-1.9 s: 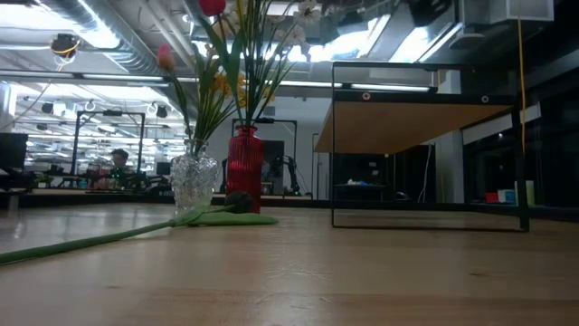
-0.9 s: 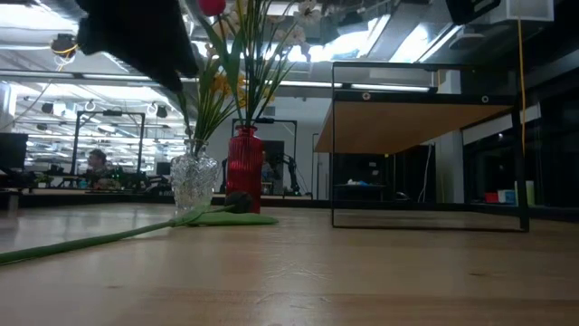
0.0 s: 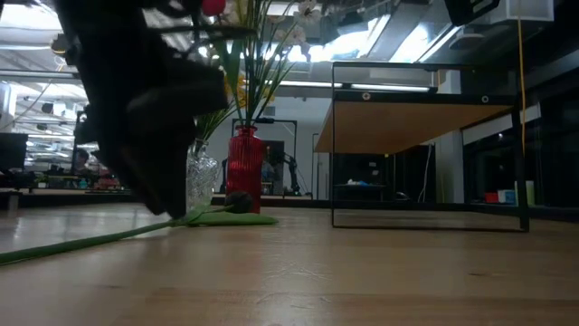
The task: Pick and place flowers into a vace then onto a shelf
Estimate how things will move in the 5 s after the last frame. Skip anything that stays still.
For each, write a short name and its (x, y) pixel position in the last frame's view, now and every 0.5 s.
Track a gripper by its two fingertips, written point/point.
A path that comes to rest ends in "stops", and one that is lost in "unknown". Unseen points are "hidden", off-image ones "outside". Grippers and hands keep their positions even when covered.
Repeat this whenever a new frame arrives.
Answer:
pale tulip with long green stem: (158, 227) (171, 225) (165, 200) (88, 87) (46, 20) (71, 14) (122, 22) (162, 28) (168, 36) (175, 43) (184, 49)
robot's left gripper: (161, 210)/(176, 214) (156, 239)/(166, 244) (140, 226)/(141, 226) (153, 49)/(153, 49) outside outside outside outside outside outside (188, 23)/(188, 23)

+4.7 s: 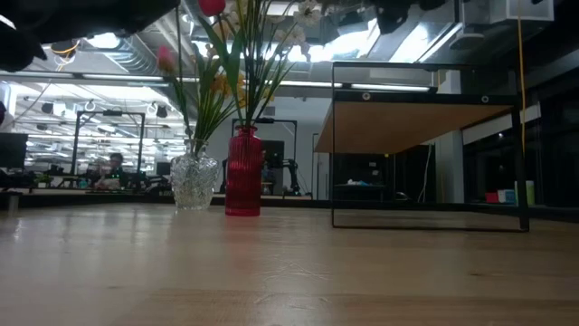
pale tulip with long green stem: (179, 45) (187, 52) (195, 58) (201, 69) (208, 81) (212, 91) (215, 98) stops
robot's left gripper: (179, 2)/(179, 2) (192, 29)/(192, 29) (198, 51)/(198, 51) (207, 71)/(207, 71) (210, 88)/(211, 88) (207, 100)/(212, 99) (200, 95)/(208, 95) (191, 84)/(199, 83) (193, 68)/(198, 66) (188, 58)/(188, 52) (197, 109)/(196, 107)

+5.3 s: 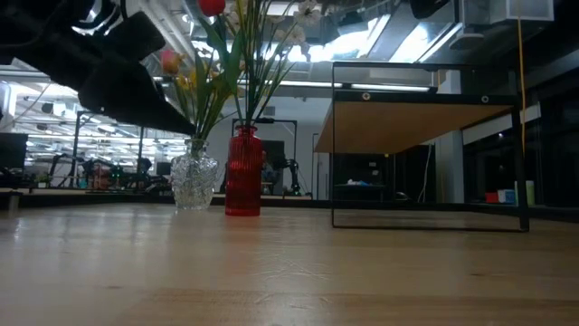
red ribbed glass vase: (244, 172) (244, 172) (244, 172) (244, 172) (244, 172) (244, 172) (244, 172) (244, 172) (255, 172) (261, 172) (273, 172)
robot's left gripper: (196, 130)/(194, 132) (206, 143)/(208, 145) (205, 162)/(211, 166) (207, 172)/(207, 173) (220, 150)/(223, 149) (219, 145)/(227, 145) (221, 155)/(229, 155) (225, 178)/(234, 180) (239, 190)/(249, 192) (255, 191)/(263, 191) (268, 182)/(276, 181)

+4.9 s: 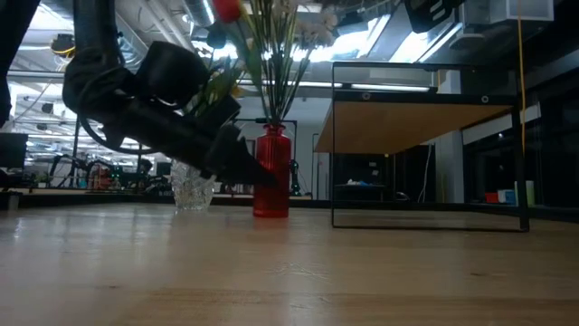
red ribbed glass vase: (272, 172) (276, 172) (263, 149) (250, 125) (240, 102) (244, 78) (247, 54) (247, 52) (251, 42) (260, 31) (259, 32)
robot's left gripper: (266, 182)/(275, 182) (269, 184)/(275, 183) (252, 184)/(256, 183) (244, 152)/(245, 146) (234, 111)/(233, 100) (238, 85)/(236, 72) (243, 72)/(240, 57) (244, 69)/(241, 54) (248, 61)/(245, 44) (257, 51)/(255, 33) (257, 48)/(253, 31)
robot's right gripper: outside outside outside outside outside outside outside outside/(312, 0) outside/(309, 8) outside/(282, 6) outside/(259, 17)

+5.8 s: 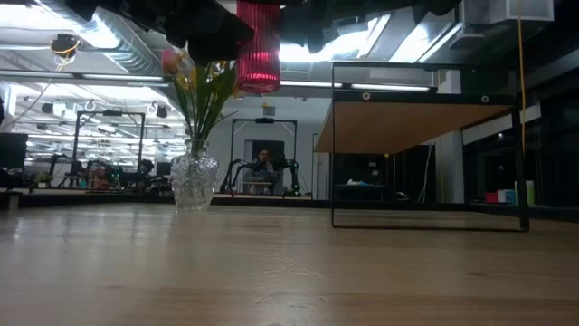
red ribbed glass vase: (259, 34) (266, 32) (286, 15) (331, 31) (353, 64) (361, 85) (362, 101) (360, 111) (360, 116) stops
robot's left gripper: (256, 51)/(251, 36) (252, 48)/(241, 29) (214, 16)/outside (204, 28)/(204, 28) (203, 62)/(203, 62) stops
robot's right gripper: outside/(247, 20) outside/(253, 17) outside outside (338, 29)/(341, 44) (350, 58)/(354, 69) (350, 78)/(355, 88) (352, 87)/(357, 96) (348, 95)/(354, 103) (348, 95)/(355, 107) (356, 92)/(363, 105)

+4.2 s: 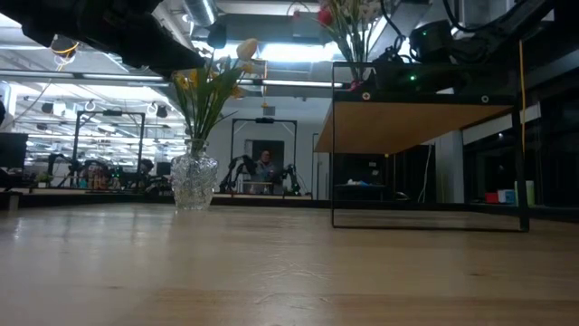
robot's left gripper: (203, 63)/(203, 63) (203, 63)/(203, 63) (203, 63)/(203, 63) (203, 63)/(203, 63) (203, 63)/(203, 63) (205, 66)/(202, 63) (205, 94)/(201, 89) (199, 109)/(202, 111) (182, 134)/(194, 135) (182, 133)/(194, 131) (182, 143)/(194, 142)
robot's right gripper: (347, 95)/(355, 106) (348, 97)/(356, 109) (360, 85)/(367, 97) (373, 81)/(382, 91) (381, 61)/(383, 71) (375, 41)/(375, 42) (383, 21)/(383, 22) (371, 35)/(371, 35) (365, 60)/(365, 61) (368, 64)/(368, 64) (362, 53)/(362, 54)

